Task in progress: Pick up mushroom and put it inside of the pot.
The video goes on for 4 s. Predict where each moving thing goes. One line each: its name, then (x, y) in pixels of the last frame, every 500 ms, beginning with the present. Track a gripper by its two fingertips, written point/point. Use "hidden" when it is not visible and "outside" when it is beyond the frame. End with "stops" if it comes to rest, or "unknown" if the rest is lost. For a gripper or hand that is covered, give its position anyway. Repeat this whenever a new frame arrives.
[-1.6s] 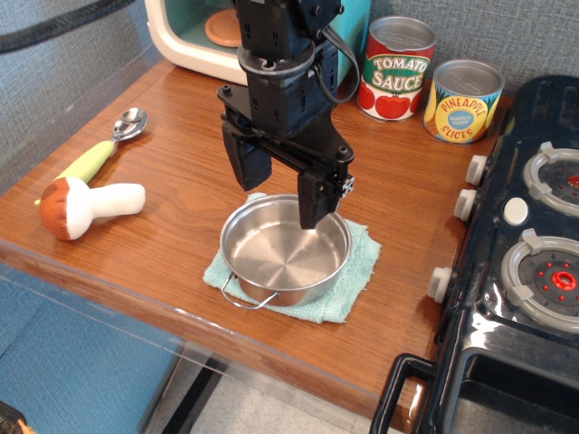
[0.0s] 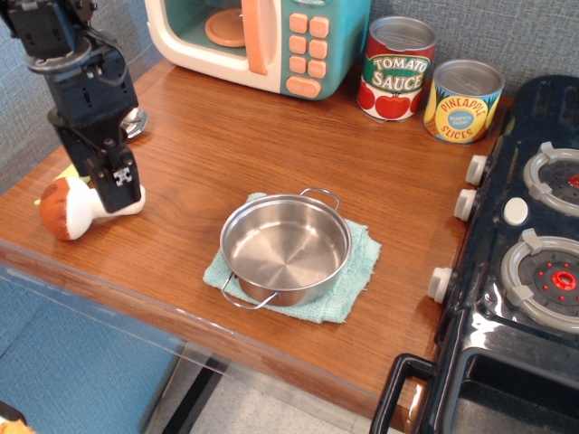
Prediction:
toy mushroom with brown cap: (91, 206) (91, 206) (91, 206) (96, 206) (105, 207) (206, 180) (289, 176) (318, 207) (293, 222)
black robot gripper: (89, 175)/(122, 207) (54, 185)/(86, 216) (19, 195)/(50, 225) (39, 202)/(68, 231) (61, 204)/(87, 232) (159, 177)/(187, 206) (237, 173)/(270, 206) (273, 195)/(312, 236) (256, 181)/(303, 226)

